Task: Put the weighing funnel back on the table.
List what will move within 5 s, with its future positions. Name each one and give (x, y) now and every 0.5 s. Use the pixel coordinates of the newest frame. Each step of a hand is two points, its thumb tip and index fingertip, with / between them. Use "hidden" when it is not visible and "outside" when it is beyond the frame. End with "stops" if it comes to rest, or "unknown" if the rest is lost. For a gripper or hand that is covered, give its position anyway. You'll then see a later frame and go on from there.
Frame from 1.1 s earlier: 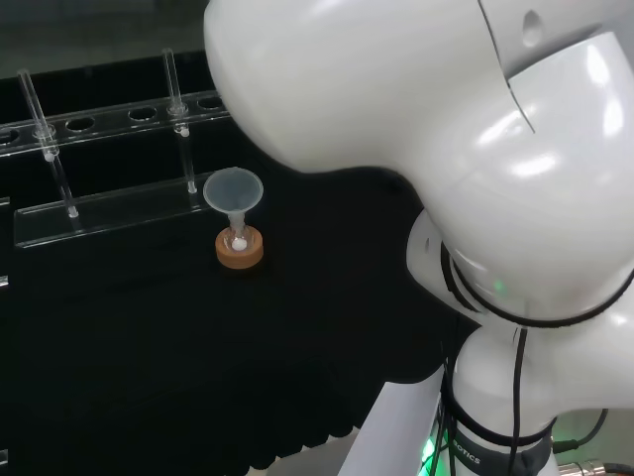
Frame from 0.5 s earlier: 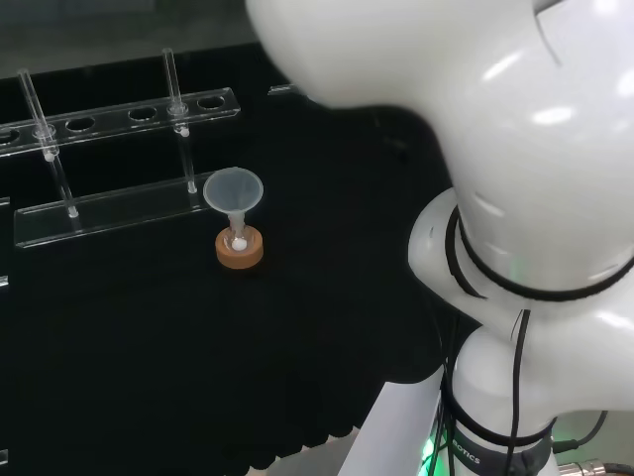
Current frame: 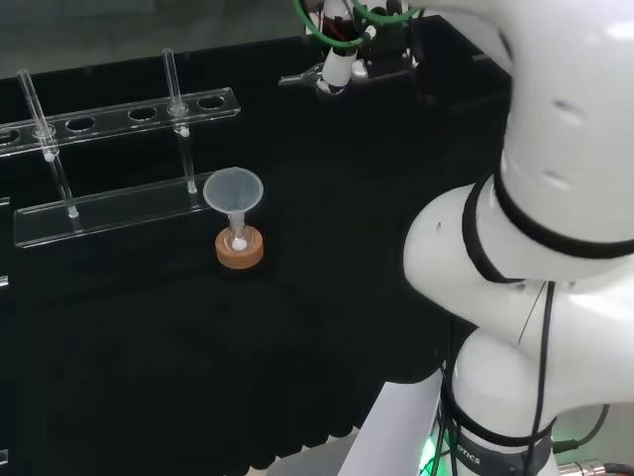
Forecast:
glass weighing funnel: (311, 78) (311, 78) (310, 77) (313, 93) (318, 121) (314, 138) (310, 155) (307, 161) (304, 165) (300, 169) (300, 170)
robot hand: (330, 89)/(325, 70) (329, 88)/(324, 70) (327, 86)/(323, 69) (328, 101)/(325, 84) (331, 126)/(328, 110) (326, 142)/(323, 128) (321, 159)/(319, 145) (319, 168)/(317, 152) (316, 171)/(314, 156) (312, 175)/(310, 160) (312, 176)/(310, 161)

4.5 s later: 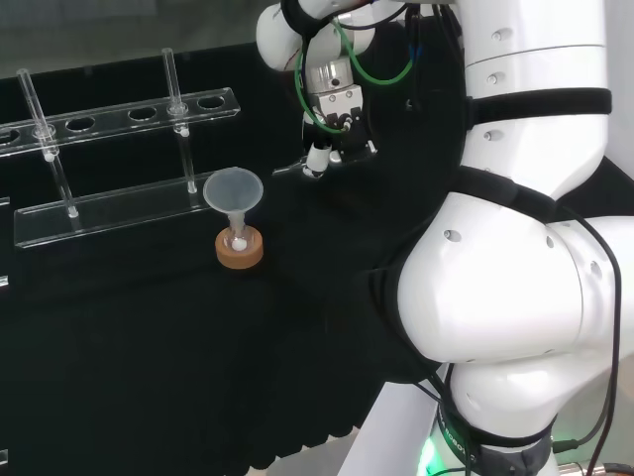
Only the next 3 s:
robot hand: (312, 175)/(310, 160) (312, 176)/(310, 161) (312, 177)/(309, 162) (311, 178)/(309, 162) (306, 178)/(308, 161) (304, 173)/(308, 154) (301, 160)/(307, 140)

